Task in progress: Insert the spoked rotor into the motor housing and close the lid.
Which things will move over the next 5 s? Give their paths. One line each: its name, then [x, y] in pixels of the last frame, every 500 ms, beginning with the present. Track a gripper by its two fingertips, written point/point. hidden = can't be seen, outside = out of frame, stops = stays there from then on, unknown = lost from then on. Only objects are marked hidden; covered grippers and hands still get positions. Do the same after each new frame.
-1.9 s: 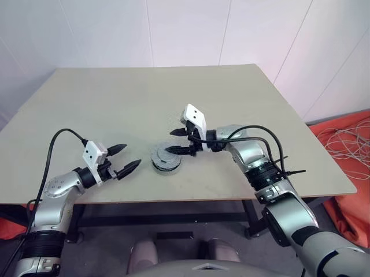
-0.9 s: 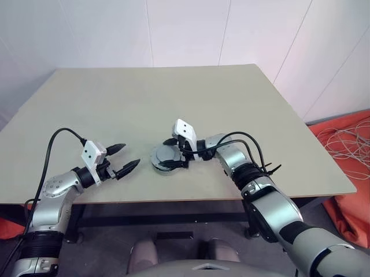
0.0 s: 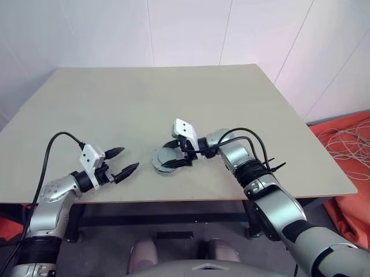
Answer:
left gripper: [125, 148]/[139, 163] [125, 151]/[139, 167] [126, 151]/[140, 167] [126, 151]/[140, 167] [126, 150]/[140, 165] [127, 149]/[141, 164] [127, 148]/[141, 164] [127, 148]/[141, 163] [128, 148]/[141, 163] [128, 148]/[141, 162] [139, 148]/[146, 155]

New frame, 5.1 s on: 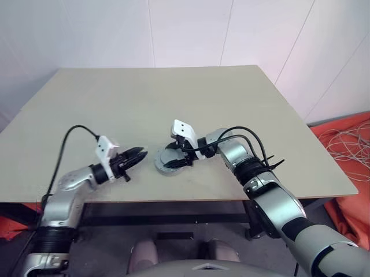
grey round lid: [169, 158] [171, 159] [171, 159] [173, 159] [173, 159] [172, 160] [172, 161] [169, 160] [165, 158] [166, 151] [166, 147]
grey motor housing: [169, 162] [171, 163] [171, 163] [173, 163] [173, 163] [172, 164] [172, 164] [169, 164] [166, 162] [166, 155] [166, 151]
left gripper: [144, 148]/[148, 152] [162, 153]/[164, 154] [165, 151]/[165, 152] [167, 151]/[168, 152] [168, 151]/[168, 152] [166, 152]/[167, 153] [167, 152]/[168, 154] [166, 150]/[167, 151] [142, 143]/[144, 145] [142, 143]/[142, 145] [142, 131]/[143, 141]
right gripper: [165, 148]/[163, 166] [165, 148]/[164, 166] [166, 147]/[163, 169] [177, 134]/[171, 149] [205, 160]/[194, 152] [191, 165]/[183, 153] [185, 168]/[178, 159] [182, 166]/[178, 160] [179, 163]/[176, 158] [180, 156]/[177, 151] [180, 152]/[177, 147]

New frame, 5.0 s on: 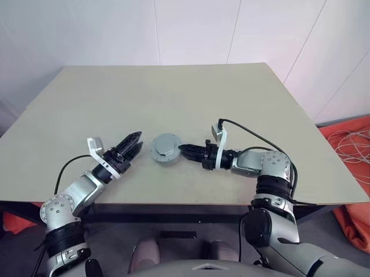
grey round lid: [166, 147] [164, 141] [163, 137] [161, 136] [160, 137] [161, 138] [155, 138] [123, 130] [91, 122] [86, 129] [87, 134]
grey motor housing: [166, 151] [165, 145] [164, 141] [161, 140] [161, 140] [161, 141] [156, 142] [124, 133] [92, 125] [87, 132] [88, 137]
left gripper: [142, 131]/[143, 141] [146, 130]/[148, 144] [148, 129]/[149, 144] [153, 129]/[153, 145] [155, 130]/[154, 143] [156, 132]/[155, 140] [151, 133]/[150, 139] [118, 125]/[119, 131] [86, 118]/[88, 124] [78, 125]/[82, 129] [77, 125]/[88, 137]
right gripper: [180, 152]/[177, 147] [179, 147]/[176, 141] [177, 143]/[175, 137] [176, 142]/[173, 136] [175, 143]/[172, 134] [176, 144]/[171, 132] [177, 147]/[172, 134] [185, 143]/[180, 143] [188, 130]/[176, 140] stops

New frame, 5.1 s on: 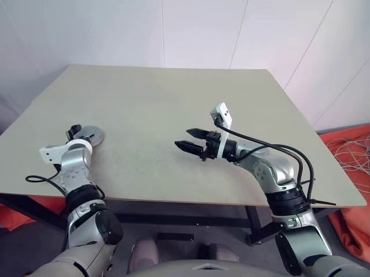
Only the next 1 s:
left gripper: [77, 125]/[90, 138] [91, 126]/[113, 132] [113, 130]/[134, 138]
right gripper: [186, 130]/[174, 142] [192, 131]/[181, 143] [206, 135]/[195, 149]

